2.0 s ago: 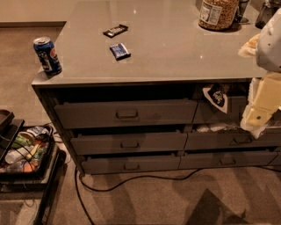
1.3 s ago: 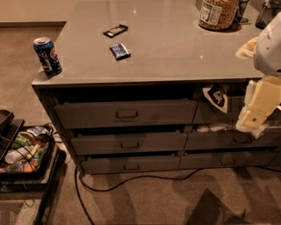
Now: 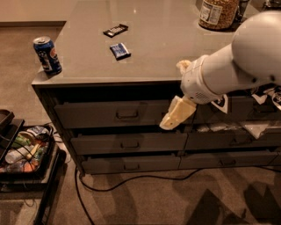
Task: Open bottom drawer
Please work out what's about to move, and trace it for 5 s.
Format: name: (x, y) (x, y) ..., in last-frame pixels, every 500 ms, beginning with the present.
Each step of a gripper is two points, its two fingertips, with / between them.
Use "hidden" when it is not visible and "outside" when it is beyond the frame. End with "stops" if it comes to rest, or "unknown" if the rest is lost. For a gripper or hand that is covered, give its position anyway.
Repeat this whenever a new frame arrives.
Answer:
robot gripper: (178, 65)/(163, 127) (180, 62)/(164, 124) (182, 72)/(170, 132) (184, 90)/(175, 146) (183, 112)/(173, 163) (181, 111)/(173, 162) (180, 109)/(173, 160) (174, 117)/(175, 164) (171, 119)/(175, 165) (170, 129)/(173, 172) (168, 136)/(170, 178)

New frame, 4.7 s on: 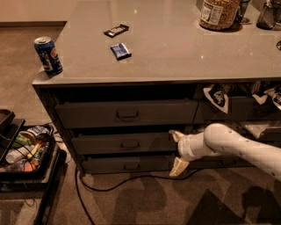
robot gripper: (170, 132)/(172, 175) (167, 138)/(169, 180) (165, 144)/(166, 184) (162, 149)/(162, 188) (159, 153)/(158, 191) (156, 157)/(154, 193) (154, 158)/(152, 192) (154, 156)/(152, 190) (155, 153)/(152, 185) (153, 152)/(150, 184) (152, 152)/(148, 182)

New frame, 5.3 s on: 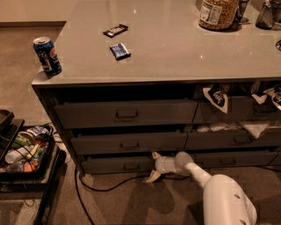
robot gripper: (152, 152)/(147, 182) (153, 152)/(148, 182) (153, 152)/(147, 182) (154, 152)/(149, 180) (155, 152)/(151, 178) (154, 152)/(150, 178) (154, 153)/(150, 179) (153, 153)/(149, 177) (152, 153)/(148, 176) (150, 153)/(148, 173) (149, 155)/(148, 167)

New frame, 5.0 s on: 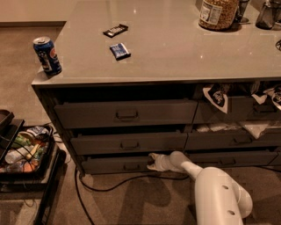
grey drawer with handle: (131, 164) (131, 164) (131, 165) (131, 167) (130, 168) (131, 169) stops
robot gripper: (149, 155)/(148, 167) (149, 155)/(148, 167) (149, 156)/(148, 167) (149, 160)/(148, 171) (148, 162)/(148, 173) (148, 163)/(148, 173) (148, 164)/(148, 174) (148, 165)/(148, 175) stops

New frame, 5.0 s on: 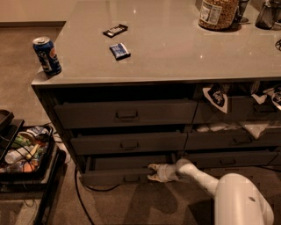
grey drawer with handle: (131, 171) (131, 173) (131, 173) (131, 175) (131, 178) (131, 178) (131, 178) (131, 180) stops
robot gripper: (148, 167)/(148, 177) (148, 170)/(147, 180) (148, 170)/(148, 180) (148, 175)/(149, 185) (148, 180)/(149, 189) (148, 180)/(149, 189) (148, 180)/(149, 189) (147, 182)/(149, 194) (148, 171)/(155, 203) (149, 169)/(156, 202) (151, 164)/(159, 200)

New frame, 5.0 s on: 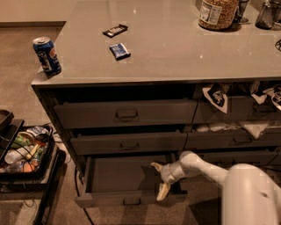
robot gripper: (151, 164)/(159, 200) (151, 167)/(158, 200) (151, 169)/(157, 200) (151, 173)/(155, 197) (151, 183)/(152, 187) (151, 184)/(151, 185) (148, 182)/(148, 184) (145, 182)/(146, 183) (144, 181)/(145, 182) (144, 179)/(145, 181) (144, 178)/(144, 180)

